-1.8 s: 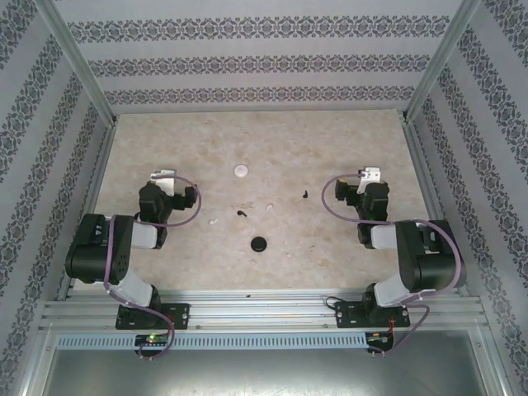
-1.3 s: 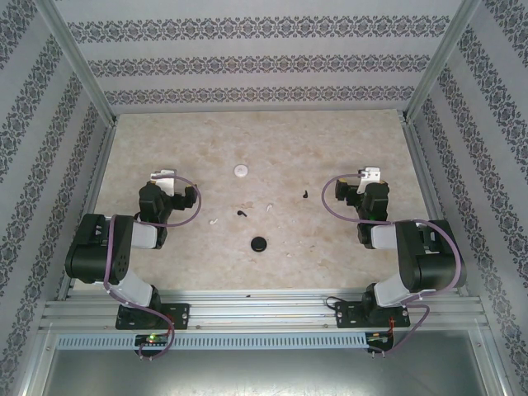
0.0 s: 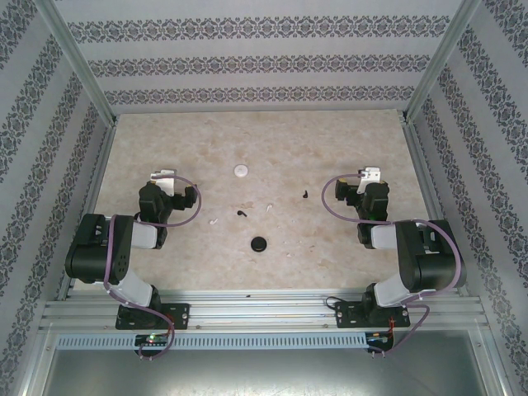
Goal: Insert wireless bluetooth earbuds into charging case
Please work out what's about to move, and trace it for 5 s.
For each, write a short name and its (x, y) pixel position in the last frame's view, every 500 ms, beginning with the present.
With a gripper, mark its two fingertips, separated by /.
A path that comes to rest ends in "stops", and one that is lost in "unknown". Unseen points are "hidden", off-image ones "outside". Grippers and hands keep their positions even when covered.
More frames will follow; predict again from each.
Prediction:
robot's left gripper: (164, 180)/(191, 183) (151, 172)/(180, 170) (157, 191)/(184, 182) (187, 234)/(213, 227) (188, 235)/(214, 229) (194, 235)/(217, 230) (197, 237)/(219, 233) (206, 232)/(226, 230) stops
robot's right gripper: (341, 180)/(369, 180) (346, 160)/(375, 163) (298, 204)/(327, 200) (249, 246)/(274, 235) (247, 254)/(269, 241) (251, 250)/(268, 241) (266, 244)/(286, 234) (268, 235)/(289, 234) (250, 241)/(272, 248) (248, 241)/(270, 246) (250, 234)/(265, 234)

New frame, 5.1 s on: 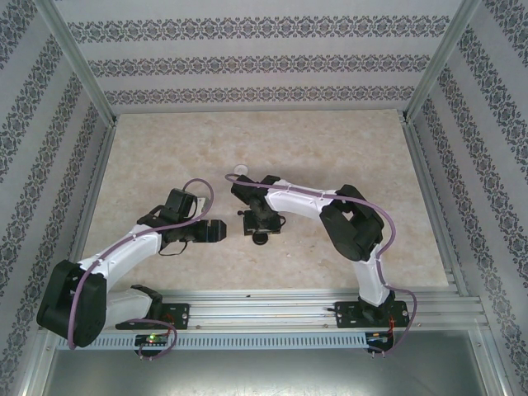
black round charging case: (260, 238) (260, 236) (259, 233) (257, 223) (256, 202) (259, 197) (260, 193) (262, 190) (265, 186) (263, 183) (262, 183)
robot's left gripper: (204, 232)/(225, 232) (203, 233)/(224, 233) (204, 233)/(224, 232) (222, 227)/(237, 232) (244, 207)/(256, 215) (255, 201)/(263, 206) (262, 198)/(265, 199) (262, 188)/(264, 190) (264, 187)/(265, 188) (263, 183)/(264, 183) (263, 184)/(264, 184)
robot's right gripper: (250, 235)/(267, 235) (249, 239)/(267, 238) (251, 240)/(265, 240) (249, 223)/(261, 226) (249, 199)/(260, 205) (252, 200)/(262, 207) (253, 196)/(262, 203) (270, 178)/(279, 188) (264, 173)/(268, 179) (261, 177)/(263, 182) (262, 179)/(264, 181)

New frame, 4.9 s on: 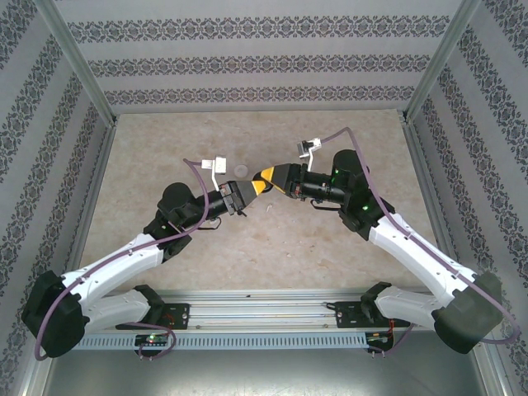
black round charging case: (262, 182) (261, 186) (258, 186) (256, 187) (255, 187) (254, 189) (253, 190) (248, 196) (240, 198) (220, 214) (219, 224)
robot's left gripper: (263, 183)/(264, 183) (249, 186)/(254, 188) (242, 193)/(249, 207) (249, 189)/(253, 195) (253, 189)/(254, 192) (253, 189)/(254, 193) (253, 192)/(253, 193) (248, 199)/(248, 200) (240, 204)/(240, 206) (220, 219)/(222, 221) (218, 230)/(219, 231)
robot's right gripper: (262, 178)/(263, 180) (259, 180)/(262, 181) (257, 179)/(260, 178) (253, 181)/(255, 179) (252, 183)/(253, 181) (250, 186)/(251, 184) (251, 184)/(252, 182) (248, 190)/(250, 188) (251, 186)/(256, 186) (249, 196)/(259, 195) (233, 208)/(244, 202)

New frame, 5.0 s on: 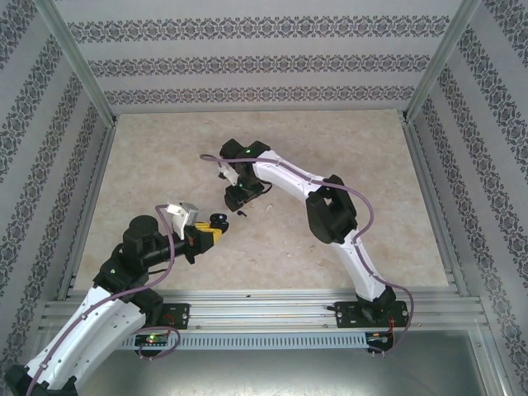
black round charging case: (219, 224) (219, 226) (219, 228) (219, 230) (228, 231) (226, 230) (225, 230) (226, 231) (226, 231) (229, 226) (234, 212)
black earbud: (242, 214) (242, 214) (243, 214) (243, 214) (268, 232) (268, 233) (268, 233) (269, 234) (270, 232) (266, 217) (256, 198)
robot's left gripper: (218, 230)/(219, 232) (217, 236)/(218, 237) (217, 236)/(218, 238) (218, 237)/(219, 238) (226, 237)/(227, 238) (225, 236)/(226, 238) (224, 236)/(225, 238) (224, 238)/(225, 240) (225, 238)/(226, 239) (227, 231)/(229, 233) (234, 215)/(235, 216)
robot's right gripper: (233, 209)/(244, 202) (234, 214)/(243, 207) (235, 218)/(242, 213) (238, 216)/(242, 213) (261, 232)/(265, 231) (258, 234)/(269, 233) (260, 233)/(267, 232) (260, 234)/(267, 233) (265, 235)/(268, 234) (262, 216)/(264, 215) (243, 186)/(245, 186)

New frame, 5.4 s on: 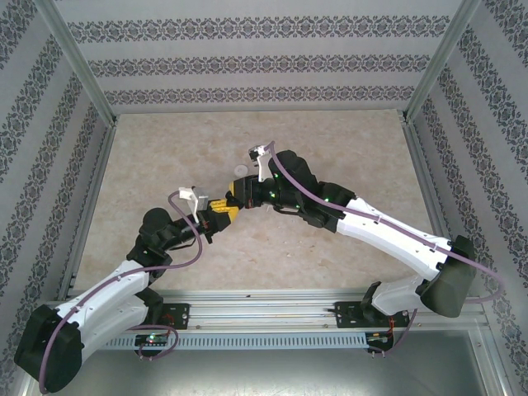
black round charging case: (234, 200) (233, 197) (234, 198) (234, 198) (235, 198) (237, 198) (244, 193) (267, 184) (281, 186) (273, 192) (257, 203)
black earbud: hidden hidden hidden hidden hidden hidden (246, 195) (269, 186) (282, 188) (274, 194) (259, 205)
robot's left gripper: (235, 205)/(236, 207) (235, 202)/(236, 204) (235, 202)/(237, 204) (236, 202)/(237, 204) (236, 202)/(238, 204) (236, 202)/(238, 204) (241, 200)/(243, 202) (268, 183)/(270, 184) (281, 189)/(283, 190) (276, 195)/(278, 197) (257, 209)/(259, 211)
robot's right gripper: (231, 188)/(232, 188) (233, 187)/(234, 187) (233, 190)/(234, 189) (231, 193)/(232, 193) (229, 196)/(233, 195) (227, 196)/(235, 195) (258, 176)/(269, 176) (303, 177)/(313, 181) (301, 201)/(312, 204) (298, 193)/(308, 195) (298, 197)/(303, 196)

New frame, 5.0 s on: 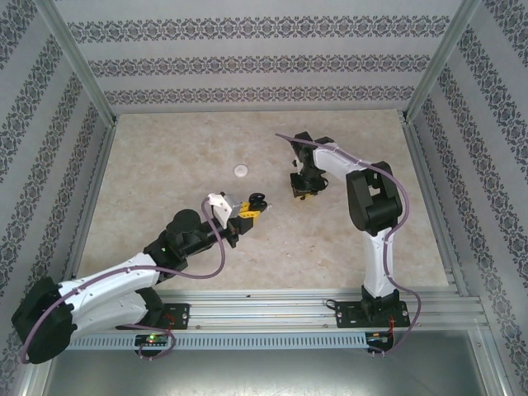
black round charging case: (257, 203) (251, 208) (247, 210) (245, 214) (246, 215) (248, 217) (248, 217) (248, 216) (249, 216) (254, 212) (261, 208)
black earbud: (259, 205) (252, 210) (248, 212) (247, 215) (248, 217) (249, 219) (249, 218) (249, 218) (250, 218) (256, 214) (262, 210)
black earbud: (303, 196) (286, 211) (286, 212) (285, 213) (286, 213) (286, 214) (288, 214) (288, 214) (285, 210) (283, 194) (284, 186)
robot's left gripper: (257, 209)/(258, 211) (249, 214)/(251, 216) (246, 216)/(248, 218) (243, 219)/(245, 222) (245, 221)/(246, 223) (246, 223)/(248, 225) (246, 222)/(248, 224) (246, 222)/(248, 224) (247, 222)/(248, 224) (252, 220)/(254, 223) (262, 214)/(263, 216)
robot's right gripper: (297, 197)/(303, 197) (281, 218)/(287, 215) (275, 205)/(284, 203) (275, 212)/(285, 210) (279, 215)/(289, 212) (281, 213)/(290, 212) (281, 213)/(289, 212) (283, 213)/(289, 212) (279, 209)/(284, 208) (279, 189)/(283, 189) (282, 180)/(287, 180)

